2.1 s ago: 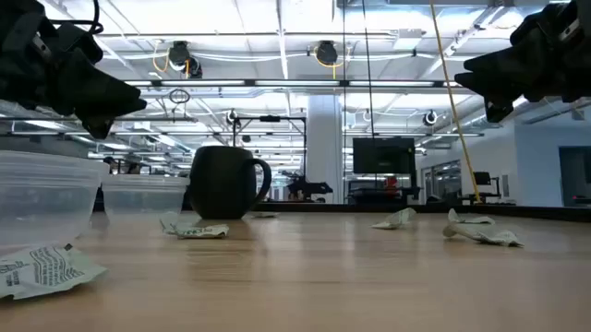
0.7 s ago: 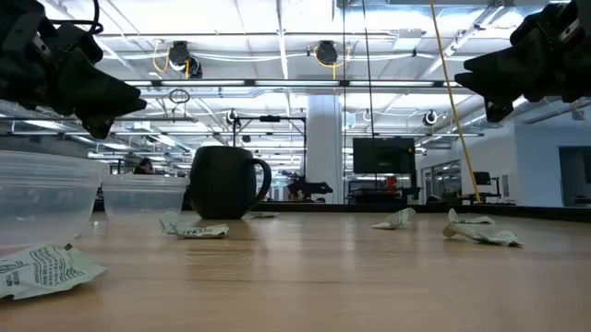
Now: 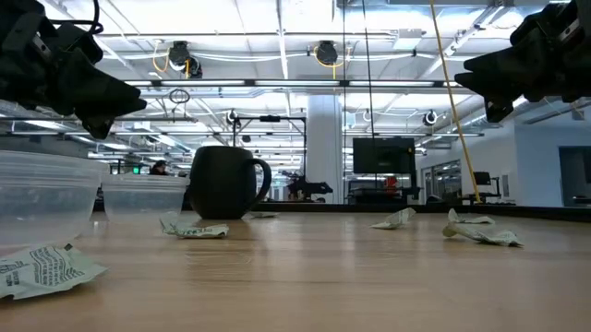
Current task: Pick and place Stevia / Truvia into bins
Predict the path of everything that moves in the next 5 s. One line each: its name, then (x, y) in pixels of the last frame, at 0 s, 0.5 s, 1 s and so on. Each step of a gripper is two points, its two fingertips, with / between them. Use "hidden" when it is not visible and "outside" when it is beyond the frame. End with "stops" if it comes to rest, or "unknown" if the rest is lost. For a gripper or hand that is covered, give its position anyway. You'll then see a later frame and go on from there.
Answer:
robot's left gripper: (145, 104)/(139, 94) (145, 104)/(139, 94) (150, 100)/(145, 91) (151, 96)/(147, 85) (154, 105)/(153, 97) (156, 93)/(157, 84) (155, 90)/(157, 81) (155, 100)/(156, 91) (154, 104)/(156, 95) (155, 99)/(156, 90) (155, 99)/(156, 90)
robot's right gripper: (467, 75)/(459, 85) (467, 75)/(459, 85) (467, 75)/(459, 85) (466, 73)/(458, 84) (459, 70)/(453, 78) (397, 41)/(397, 43) (318, 169)/(319, 166) (285, 195)/(287, 195) (281, 202)/(286, 198) (271, 199)/(276, 198) (271, 205)/(275, 203)

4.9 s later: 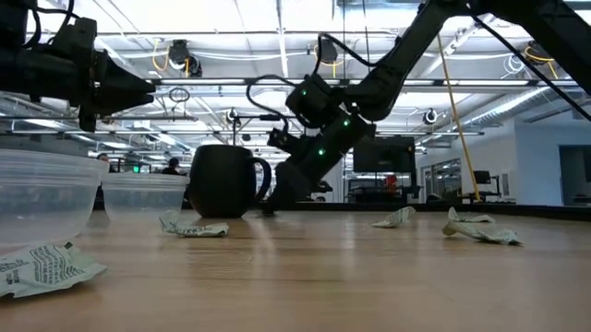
black mug: (226, 183) (226, 183) (226, 183) (226, 183) (227, 183) (234, 182) (243, 182) (249, 184) stops
pale green sweetener packet: (262, 214) (271, 213) (296, 199) (249, 145) (179, 143) (146, 173) (139, 215) stops
robot's left gripper: (155, 99)/(156, 90) (155, 100)/(156, 91) (155, 101)/(156, 92) (156, 84)/(157, 72) (145, 14)/(144, 2) (147, 23)/(147, 11) (148, 25)/(147, 13) (148, 26)/(148, 15) (149, 28)/(149, 17) (150, 24)/(149, 14) outside
robot's right gripper: (271, 207)/(276, 205) (291, 224)/(291, 224) (323, 216)/(323, 216) (212, 79)/(212, 79) (163, 125)/(163, 125) (174, 156)/(176, 157) (174, 152)/(176, 152) (177, 140)/(178, 140) (177, 124)/(179, 124) (253, 57)/(253, 58) (384, 15)/(384, 15)

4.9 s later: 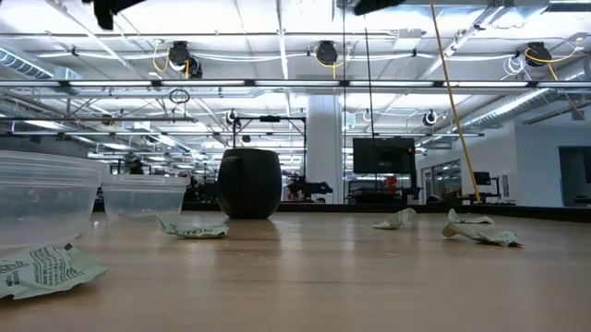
robot's left gripper: outside (111, 35)/(105, 23) outside outside outside outside outside outside outside outside outside
robot's right gripper: (361, 12)/(361, 12) (404, 48)/(403, 50) (398, 57)/(397, 61) (398, 57)/(397, 61) (398, 57)/(397, 61) (398, 56)/(397, 60) (398, 56)/(397, 60) (398, 56)/(397, 60) (398, 57)/(397, 60) (397, 61)/(395, 64) (391, 74)/(389, 76)

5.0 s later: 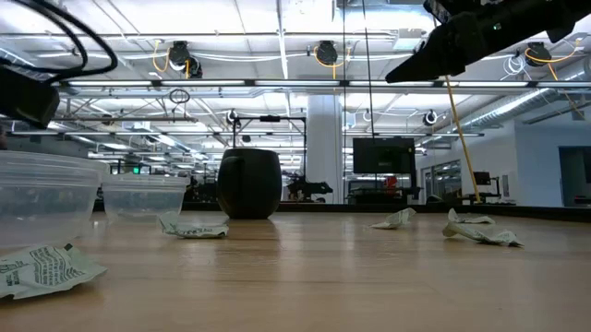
pale green sweetener packet: hidden hidden hidden (14, 107) (19, 164) (21, 188) (22, 211) (23, 222) stops
pale green sweetener packet: (469, 219) (469, 219) (469, 219) (469, 219) (469, 219) (469, 219) (469, 219) (469, 219) (465, 219) (440, 190) (389, 119)
robot's left gripper: outside outside outside (34, 129)/(34, 129) (42, 169)/(41, 168) (47, 171)/(44, 166) (102, 88)/(101, 85) (221, 46)/(219, 41) (232, 62)/(232, 56) (232, 63)/(232, 57) (244, 68)/(247, 64)
robot's right gripper: (391, 74)/(389, 76) (388, 69)/(387, 72) (389, 70)/(388, 73) (389, 70)/(388, 73) (389, 70)/(388, 73) (389, 70)/(388, 73) (436, 136)/(434, 135) (468, 198)/(466, 194) (477, 221)/(477, 216) (440, 202)/(440, 202) (383, 116)/(383, 117)

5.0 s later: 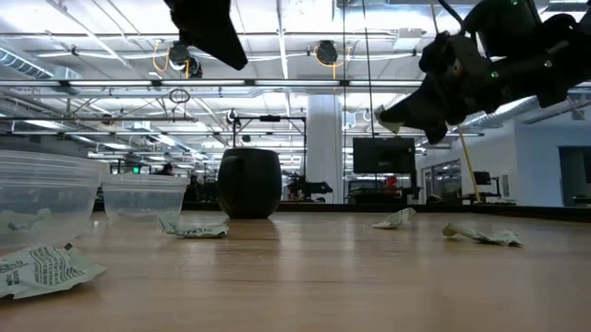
pale green sweetener packet: (389, 119) (344, 97) (326, 97) (324, 92) (323, 89) (288, 104) (224, 138) (158, 179) (152, 207) stops
robot's left gripper: (244, 68)/(247, 64) (303, 65)/(303, 64) (316, 80)/(317, 82) (318, 80)/(318, 80) (317, 80)/(317, 81) (294, 98)/(294, 98) (176, 112)/(176, 112) (145, 169)/(145, 170) (147, 175)/(147, 178) (174, 148)/(173, 149) (208, 112)/(208, 111)
robot's right gripper: (383, 116)/(383, 117) (340, 96)/(340, 97) (323, 95)/(323, 95) (321, 87)/(321, 87) (320, 85)/(321, 90) (322, 75)/(322, 86) (329, 78)/(327, 90) (329, 80)/(326, 91) (345, 118)/(341, 125) (387, 180)/(386, 182) (409, 204)/(410, 206)

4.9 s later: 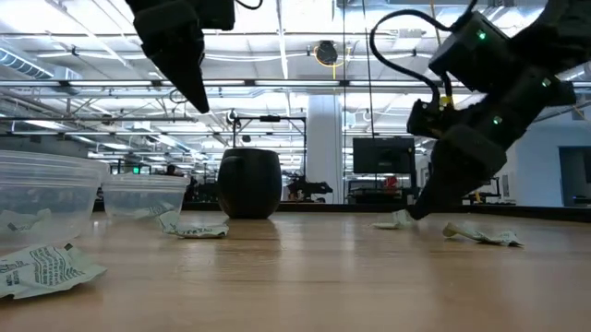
pale green sweetener packet: (394, 220) (388, 220) (388, 221) (387, 221) (369, 203) (334, 148) (322, 109) (309, 71) (305, 80) (304, 81) (298, 91)
robot's left gripper: (207, 112)/(207, 111) (208, 112)/(208, 111) (209, 111)/(209, 111) (210, 111)/(210, 111) (219, 106)/(220, 106) (224, 104)/(224, 103) (274, 63)/(274, 58) (296, 40)/(296, 36) (307, 65)/(308, 62) (307, 63)/(307, 63) (303, 69)/(303, 69)
robot's right gripper: (416, 210)/(417, 210) (399, 192)/(402, 198) (393, 201)/(395, 205) (392, 225)/(394, 225) (369, 192)/(369, 192) (336, 140)/(336, 140) (316, 92)/(316, 92) (312, 57)/(312, 57) (312, 66)/(312, 66) (311, 69)/(311, 69) (310, 71)/(310, 77)

